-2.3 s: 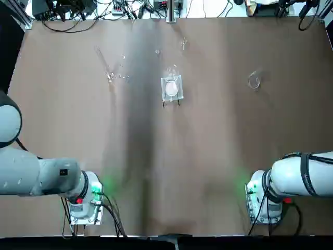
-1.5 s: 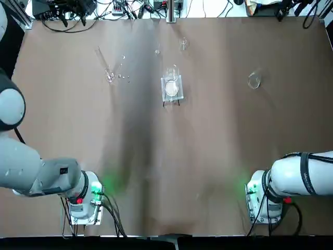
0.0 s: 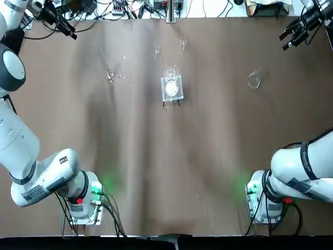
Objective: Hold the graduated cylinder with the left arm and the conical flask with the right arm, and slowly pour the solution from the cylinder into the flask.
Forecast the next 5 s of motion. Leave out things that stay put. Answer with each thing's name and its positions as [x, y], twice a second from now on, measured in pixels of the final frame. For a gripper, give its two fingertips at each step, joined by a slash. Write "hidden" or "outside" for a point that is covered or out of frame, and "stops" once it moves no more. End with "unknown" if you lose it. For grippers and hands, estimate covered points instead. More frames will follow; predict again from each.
left gripper: [75, 39]/[75, 30] [79, 45]/[81, 35] [84, 47]/[87, 36] [88, 55]/[91, 41] [91, 60]/[94, 45] [96, 63]/[99, 48] [100, 65]/[104, 51] [103, 66]/[106, 53] [105, 66]/[107, 55] [106, 65]/[108, 57] [106, 63]/[107, 57]
right gripper: [280, 39]/[284, 49] [277, 46]/[283, 59] [272, 54]/[277, 68] [269, 58]/[276, 73] [267, 61]/[272, 76] [265, 64]/[269, 79] [262, 66]/[266, 80] [260, 66]/[263, 81] [258, 65]/[262, 80] stops

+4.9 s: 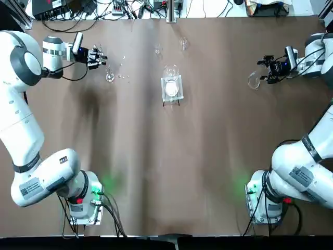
clear glass graduated cylinder: [104, 64] [103, 60] [104, 49] [112, 39] [119, 32] [129, 35] [138, 39] [143, 45] [147, 50] [149, 53] [150, 55]
clear glass conical flask: [257, 78] [257, 78] [257, 78] [257, 78] [257, 78] [257, 78] [257, 78] [258, 74] [261, 67] [265, 55] [267, 47]
left gripper: [106, 64]/[108, 58] [105, 60]/[107, 54] [107, 50]/[109, 44] [116, 40]/[118, 34] [121, 33]/[124, 27] [132, 38]/[134, 32] [141, 43]/[144, 37] [147, 50]/[149, 44] [151, 57]/[153, 50] [151, 60]/[154, 53] [152, 62]/[155, 55]
right gripper: [257, 63]/[260, 79] [257, 63]/[260, 79] [257, 63]/[260, 78] [257, 63]/[259, 78] [257, 65]/[259, 77] [257, 66]/[258, 76] [257, 67]/[258, 75] [258, 65]/[259, 72] [260, 57]/[262, 65] [263, 45]/[265, 53] [263, 35]/[265, 43]

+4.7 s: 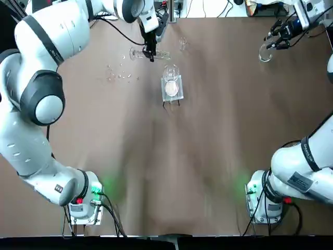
clear glass graduated cylinder: [149, 55] [150, 55] [152, 57] [152, 57] [152, 57] [151, 57] [150, 57] [149, 56] [148, 56] [146, 56] [142, 51]
clear glass conical flask: [267, 50] [266, 44] [260, 40] [249, 38] [242, 38] [240, 44] [238, 49] [235, 52] [233, 51] [232, 49] [226, 50]
left gripper: [152, 61]/[155, 55] [152, 62]/[155, 55] [155, 65]/[157, 57] [153, 64]/[156, 56] [153, 64]/[156, 57] [153, 65]/[156, 57] [151, 64]/[155, 57] [151, 65]/[154, 57] [150, 64]/[152, 57] [148, 64]/[150, 56] [145, 56]/[147, 50]
right gripper: [264, 40]/[266, 47] [261, 32]/[264, 39] [254, 29]/[257, 35] [242, 27]/[245, 34] [233, 25]/[236, 31] [230, 29]/[233, 36] [227, 35]/[230, 43] [223, 40]/[225, 47] [220, 40]/[222, 47] [219, 40]/[220, 47] [213, 41]/[214, 49]

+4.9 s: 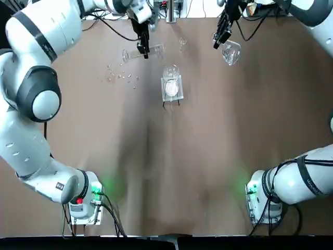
clear glass graduated cylinder: [144, 53] [134, 40] [121, 42] [108, 44] [105, 51] [104, 58] [104, 62] [104, 64] stops
clear glass conical flask: [228, 49] [217, 52] [208, 52] [200, 53] [195, 55] [192, 57] [190, 58] [188, 59] stops
left gripper: [146, 58]/[148, 52] [138, 43]/[140, 36] [125, 43]/[127, 37] [112, 45]/[114, 39] [108, 53]/[111, 47] [106, 60]/[109, 53] [106, 63]/[108, 57] [105, 65]/[108, 57] [99, 64]/[103, 52] [92, 60]/[97, 45] [98, 50]/[101, 37]
right gripper: [214, 41]/[215, 48] [203, 46]/[204, 54] [196, 49]/[197, 57] [189, 52]/[190, 60] [185, 55]/[186, 63] [182, 58]/[183, 65] [180, 60]/[181, 68] [179, 61]/[180, 69] stops

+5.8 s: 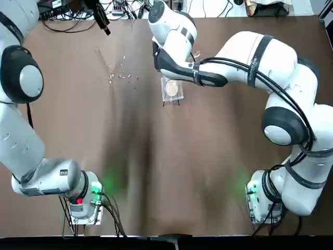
clear glass conical flask: [185, 60] [187, 58] [189, 56] [213, 40] [236, 27] [255, 33] [259, 52] [259, 64] [258, 72] [257, 76] [257, 77]
left gripper: [108, 35]/[109, 23] [111, 33]/[103, 25] [106, 30]/[91, 24] [96, 28]/[79, 24] [88, 26]/[68, 24] [85, 25]/[65, 25] [77, 28]/[57, 28] [79, 29]/[59, 28] stops
right gripper: [178, 64]/[179, 71] [179, 60]/[180, 68] [180, 58]/[181, 66] [201, 38]/[202, 45] [223, 20]/[225, 27] [245, 23]/[248, 29] [255, 39]/[256, 46] [257, 52]/[259, 59] [258, 59]/[260, 68] [258, 61]/[260, 73] [269, 58]/[271, 73]

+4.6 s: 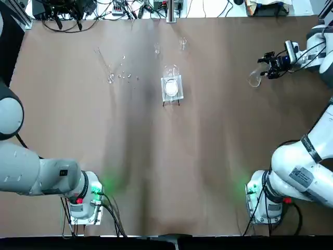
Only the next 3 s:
right gripper: [258, 61]/[260, 74] [272, 58]/[274, 73] [270, 42]/[275, 53] [267, 26]/[275, 31] [266, 14]/[278, 15] [270, 16]/[286, 14] [272, 27]/[291, 27]

